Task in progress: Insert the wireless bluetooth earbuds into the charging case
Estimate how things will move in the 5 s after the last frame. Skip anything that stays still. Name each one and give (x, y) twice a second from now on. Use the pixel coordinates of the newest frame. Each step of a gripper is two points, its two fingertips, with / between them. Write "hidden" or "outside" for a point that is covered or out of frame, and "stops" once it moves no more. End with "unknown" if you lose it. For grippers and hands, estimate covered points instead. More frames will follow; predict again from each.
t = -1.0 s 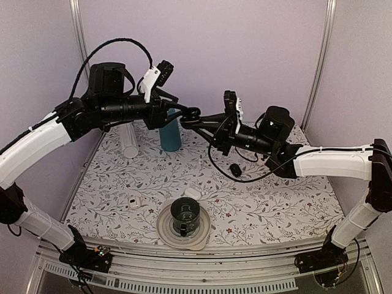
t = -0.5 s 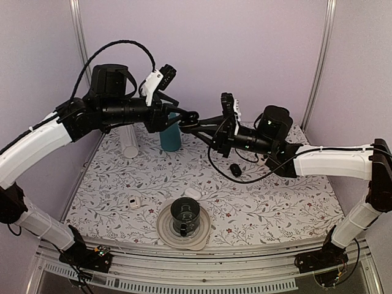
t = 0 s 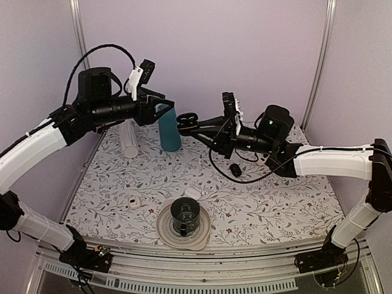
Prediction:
black earbud charging case: (187, 123) (188, 124) (191, 126) (221, 132) (241, 154) (246, 175) (243, 181) stops
robot's left gripper: (166, 98)/(174, 105) (182, 112)/(187, 120) (183, 110)/(187, 119) (175, 112)/(182, 120) (172, 109)/(179, 117) (163, 113)/(172, 120) (160, 114)/(168, 120) (160, 114)/(168, 120) (160, 114)/(170, 121) (158, 113)/(172, 121) (156, 122)/(171, 128)
robot's right gripper: (192, 132)/(192, 128) (192, 130)/(193, 127) (196, 130)/(196, 127) (227, 134)/(229, 134) (253, 154)/(255, 155) (245, 176)/(247, 178) (242, 181)/(245, 184) (240, 178)/(248, 185) (241, 170)/(256, 179) (253, 140)/(269, 146) (262, 124)/(279, 129)

